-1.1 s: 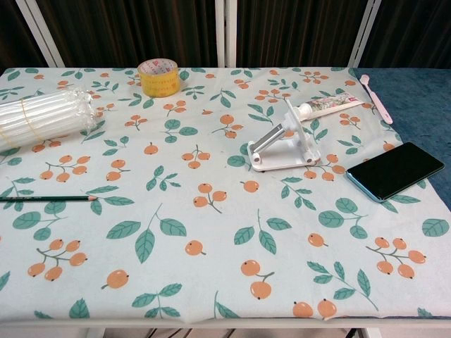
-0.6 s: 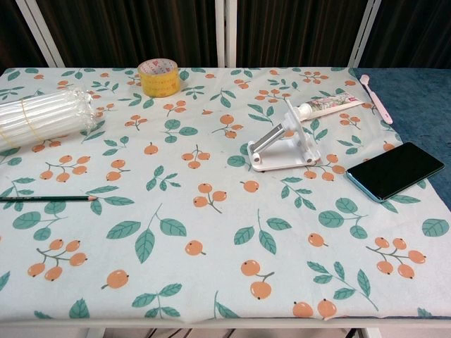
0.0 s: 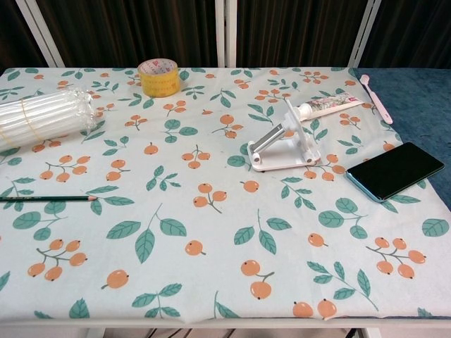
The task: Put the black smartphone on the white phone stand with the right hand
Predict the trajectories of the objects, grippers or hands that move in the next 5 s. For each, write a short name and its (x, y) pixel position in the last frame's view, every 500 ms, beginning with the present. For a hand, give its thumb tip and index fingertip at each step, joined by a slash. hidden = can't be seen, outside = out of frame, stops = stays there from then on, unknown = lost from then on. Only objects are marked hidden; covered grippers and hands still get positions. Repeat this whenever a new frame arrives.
black smartphone: (395, 172) (395, 172) (395, 172) (395, 172) (393, 170) (393, 171) (392, 169) (389, 165) (389, 149) (381, 115) (343, 92)
five-fingered robot hand: outside outside (439, 181)/(386, 125) (408, 194)/(359, 141) (393, 194)/(349, 149) (392, 194)/(355, 159) (390, 193)/(355, 159) (389, 188)/(355, 152) (390, 171)/(358, 132) (382, 134)/(355, 93) (341, 102)/(325, 65)

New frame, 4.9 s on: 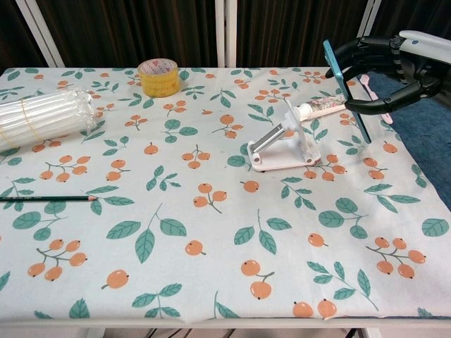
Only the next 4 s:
black smartphone: (348, 93) (323, 89) (310, 97) (301, 103) (300, 105) (299, 107) stops
five-fingered robot hand: (346, 104)/(328, 67) (320, 92)/(312, 59) (306, 96)/(299, 67) (298, 101)/(289, 70) (295, 103)/(288, 72) (295, 106)/(287, 75) (296, 111)/(288, 74) (319, 117)/(312, 61) outside

